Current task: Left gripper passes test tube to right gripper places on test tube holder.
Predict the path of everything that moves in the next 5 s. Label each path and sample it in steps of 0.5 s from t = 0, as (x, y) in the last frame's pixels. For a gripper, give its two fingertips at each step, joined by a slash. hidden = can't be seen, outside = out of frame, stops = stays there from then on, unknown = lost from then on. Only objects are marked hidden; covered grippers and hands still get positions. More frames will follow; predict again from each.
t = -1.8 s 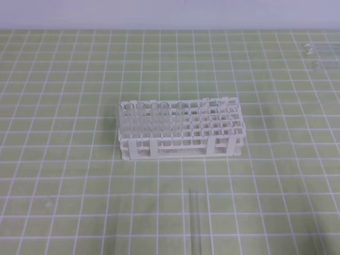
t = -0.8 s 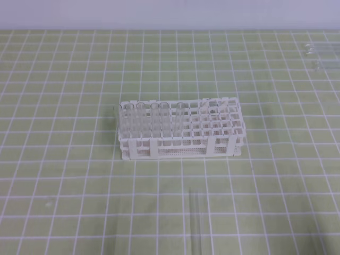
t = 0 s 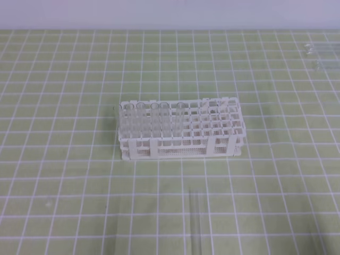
left gripper: outside outside outside outside outside outside outside outside (180, 252)/(215, 254) (182, 253)/(214, 254) (190, 254)/(204, 254)

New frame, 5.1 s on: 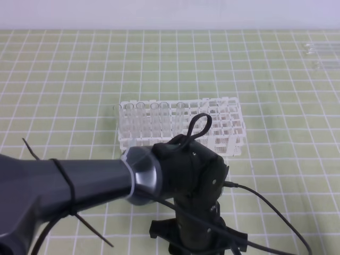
clear glass test tube: hidden hidden (222, 158) (209, 183) (196, 209) (199, 215) (201, 215) (212, 216) (223, 219) (234, 223) (265, 231)
left gripper: (191, 254)/(202, 254) (191, 253)/(203, 253) (201, 186)/(210, 191) (187, 209)/(196, 219) (174, 233)/(182, 246) (175, 237)/(183, 252) (177, 237)/(186, 252) (188, 238)/(197, 253) (201, 243)/(209, 254) (213, 247)/(221, 254) outside
right gripper: outside outside outside outside outside outside outside outside outside (314, 183)/(329, 147) (307, 197)/(322, 156)

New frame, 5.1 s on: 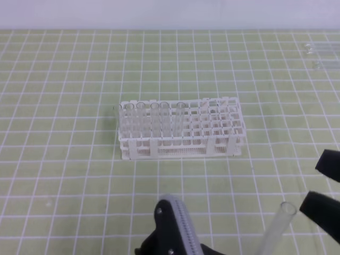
clear glass test tube: (274, 234) (293, 228) (300, 223) (305, 217) (315, 219) (317, 216) (317, 216) (315, 198) (313, 177) (311, 155) (303, 138)
left gripper: outside (268, 249)/(275, 254) (277, 244)/(284, 254) (284, 239)/(292, 254) (294, 239)/(302, 254) (297, 239)/(304, 254) (287, 230)/(299, 254) (219, 225)/(230, 250) (137, 223)/(145, 243) (55, 220)/(60, 237) (51, 223)/(57, 240)
right gripper: (304, 201)/(320, 159) (297, 219)/(313, 174) (297, 218)/(313, 174) (298, 215)/(312, 177) (303, 201)/(312, 180) (306, 195)/(314, 178) (305, 194)/(313, 178) (306, 174)/(315, 159) (307, 149)/(317, 135) (309, 123)/(320, 112) (295, 113)/(305, 101)

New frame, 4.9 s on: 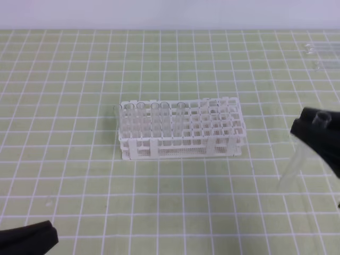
clear glass test tube: (302, 150) (307, 89) (246, 87) (224, 87) (224, 77) (216, 78) (202, 86) (191, 96) (190, 105) (192, 106) (191, 110)
right gripper: (294, 126)/(303, 114) (299, 62)/(309, 50) (233, 63)/(241, 50) (207, 63)/(215, 51) (205, 49)/(217, 42) (198, 48)/(211, 43) (185, 55)/(200, 50) (175, 64)/(190, 60) (175, 73)/(190, 70) (177, 75)/(192, 71) (177, 80)/(192, 76)

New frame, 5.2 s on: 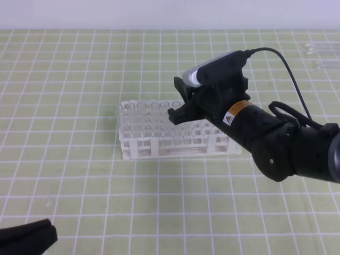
clear glass test tube: (191, 111) (195, 118) (195, 123) (194, 126) stops
left gripper: (49, 221)/(56, 238) (49, 221)/(56, 238) (49, 221)/(56, 238) (49, 221)/(56, 238) (50, 221)/(57, 238) (50, 221)/(57, 238) (50, 221)/(57, 238) (50, 221)/(57, 238) (50, 221)/(57, 238) (40, 218)/(47, 234) (2, 207)/(8, 220)
right gripper: (176, 82)/(191, 78) (185, 92)/(201, 88) (197, 66)/(214, 59) (214, 43)/(231, 35) (299, 83)/(310, 75) outside outside outside outside outside outside

